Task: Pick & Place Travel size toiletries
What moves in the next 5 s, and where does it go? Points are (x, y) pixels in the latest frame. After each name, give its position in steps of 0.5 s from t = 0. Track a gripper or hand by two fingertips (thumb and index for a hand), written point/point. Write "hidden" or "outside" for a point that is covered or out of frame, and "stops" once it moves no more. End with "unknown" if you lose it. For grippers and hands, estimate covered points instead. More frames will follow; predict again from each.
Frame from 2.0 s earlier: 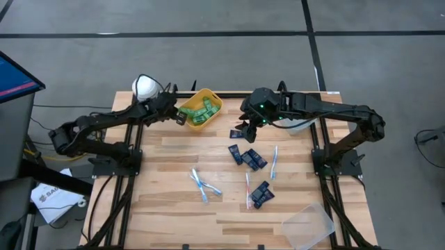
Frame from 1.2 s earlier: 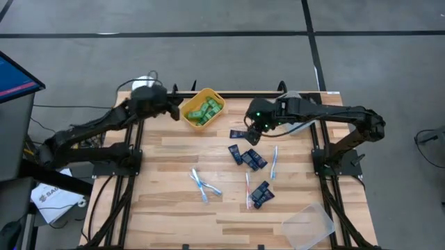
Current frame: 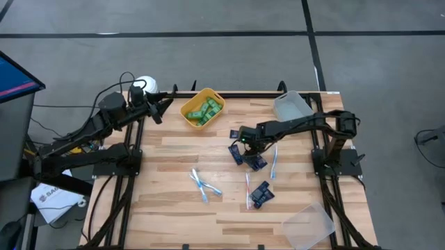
dark blue tube: (257, 158) (261, 157) (271, 132) (278, 119) (283, 117) stops
dark blue tube: (240, 134) (240, 134) (240, 134) (240, 134) (240, 134) (240, 134) (240, 134) (241, 134) (243, 115) (289, 101) hidden
robot's right gripper: (248, 156)/(254, 148) (251, 153)/(253, 150) (255, 129)/(258, 125) (281, 104)/(286, 101) (273, 109)/(280, 105) (249, 134)/(252, 124) (246, 141)/(247, 131) (248, 137)/(249, 133) (251, 120)/(252, 116) (292, 102)/(296, 99) (296, 117)/(301, 114)

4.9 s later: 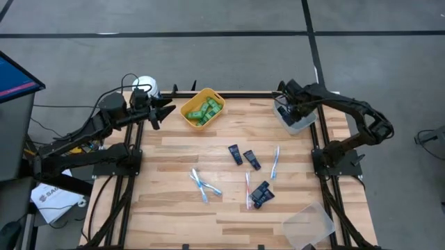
dark blue tube: (252, 160) (252, 160) (252, 160) (252, 160) (252, 160) (254, 152) (267, 117) (288, 108) (289, 110) stops
robot's right gripper: (297, 117)/(301, 114) (291, 117)/(300, 111) (263, 140)/(271, 133) (253, 167)/(260, 159) (254, 172)/(260, 164) (256, 168)/(259, 164) (275, 122)/(279, 119) (291, 112)/(295, 109) (291, 113)/(298, 109) (267, 111)/(276, 107) (236, 143)/(245, 139)

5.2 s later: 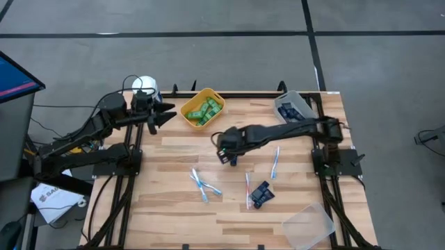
dark blue tube: (234, 156) (234, 156) (235, 156) (246, 140) (273, 115) (291, 114) hidden (293, 119) stops
robot's right gripper: (229, 152)/(237, 147) (228, 162)/(237, 158) (229, 166)/(234, 163) (240, 147)/(244, 144) (278, 105)/(283, 103) (295, 124)/(300, 122) (295, 126)/(301, 123) (275, 129)/(281, 121) (265, 171)/(263, 160) (264, 191)/(260, 180) (262, 186)/(261, 181)

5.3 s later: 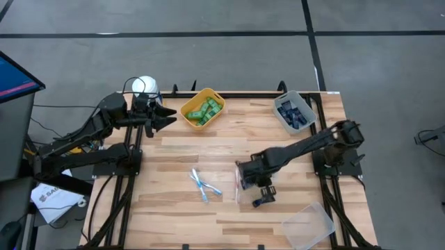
dark blue tube: (252, 181) (270, 147) (289, 114) (291, 116) stops
dark blue tube: (264, 200) (264, 200) (264, 200) (264, 200) (264, 200) (264, 200) (264, 200) (263, 200) (259, 180) (284, 122) (289, 111)
robot's right gripper: (259, 182)/(258, 177) (269, 130)/(272, 126) (284, 114)/(289, 111) (283, 115)/(290, 111) (267, 137)/(272, 130) (261, 189)/(261, 176) (257, 208)/(255, 196) (256, 205)/(255, 199) (247, 184)/(247, 178) (272, 117)/(276, 114) (285, 107)/(290, 105)

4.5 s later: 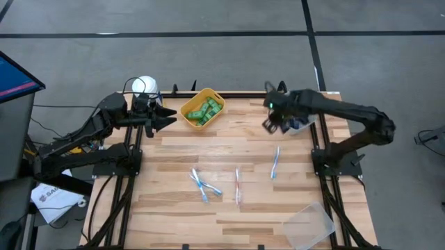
dark blue tube: (284, 122) (289, 111) (290, 114) stops
blue wrapped toothbrush: (275, 162) (275, 162) (275, 162) (275, 162) (275, 162) (273, 162) (270, 161) (286, 181) (303, 208) hidden (303, 226)
robot's right gripper: (272, 117)/(276, 114) (285, 107)/(290, 105) (284, 109)/(294, 105) (275, 130)/(285, 129) (269, 148)/(279, 149) (270, 154)/(277, 155) (268, 151)/(269, 151) (275, 169)/(275, 169) (292, 210)/(292, 209) (298, 225)/(298, 224) (297, 229)/(294, 218)

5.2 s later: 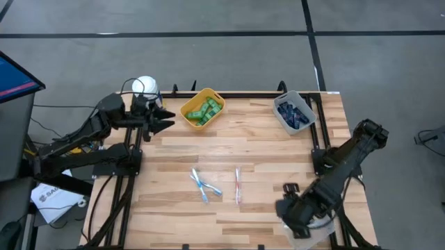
pink wrapped toothbrush: (238, 186) (238, 186) (238, 186) (237, 186) (246, 188) (277, 210) (299, 225) (305, 229) stops
human hand: outside outside outside outside outside outside outside (430, 142)/(430, 150) (420, 110)/(423, 117) (432, 81)/(435, 87) outside
robot's left gripper: (176, 115)/(175, 122) (162, 129)/(162, 129) (167, 139)/(167, 139) (169, 142)/(169, 142) stops
robot's right gripper: (286, 222)/(284, 209) (246, 182)/(251, 176) (231, 179)/(239, 173) (233, 177)/(239, 173) (234, 175)/(234, 175) (260, 196)/(260, 196) (297, 223)/(297, 223) (299, 230)/(299, 230) (300, 232)/(299, 231) (279, 219)/(278, 210) (223, 190)/(225, 181)

